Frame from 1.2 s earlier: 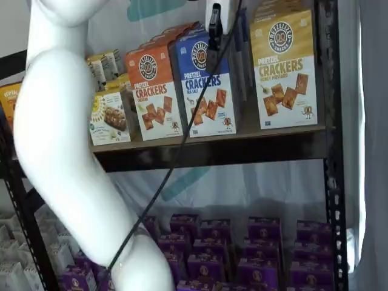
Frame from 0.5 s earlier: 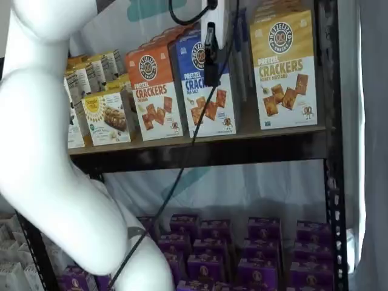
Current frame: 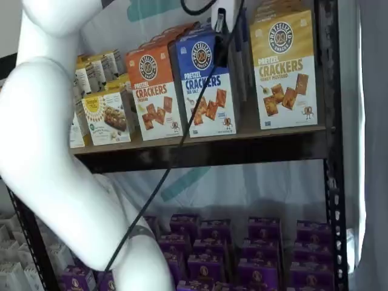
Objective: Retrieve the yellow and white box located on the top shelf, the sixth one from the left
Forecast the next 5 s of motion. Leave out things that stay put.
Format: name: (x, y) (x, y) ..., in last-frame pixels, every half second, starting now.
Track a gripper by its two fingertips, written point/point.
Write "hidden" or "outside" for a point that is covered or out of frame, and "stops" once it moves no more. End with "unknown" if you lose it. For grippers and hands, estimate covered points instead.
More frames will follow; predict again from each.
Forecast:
robot gripper with black fingers: (220, 66)/(225, 58) (234, 45)/(238, 41) (249, 41)/(251, 36) (254, 40)/(256, 35) (260, 43)/(262, 37) (264, 43)/(266, 38) (265, 44)/(268, 39) (264, 46)/(268, 41) stops

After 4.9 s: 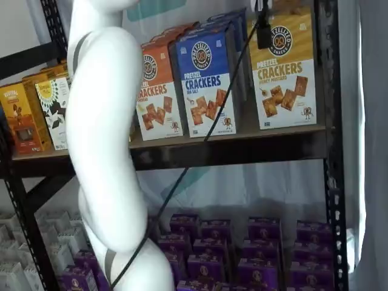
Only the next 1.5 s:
yellow and white pretzel crackers box: (282, 71) (278, 70) (264, 78) (247, 88)
robot gripper with black fingers: (264, 48)/(268, 44) (260, 45)/(264, 42) (244, 52)/(250, 48) (226, 60)/(232, 57)

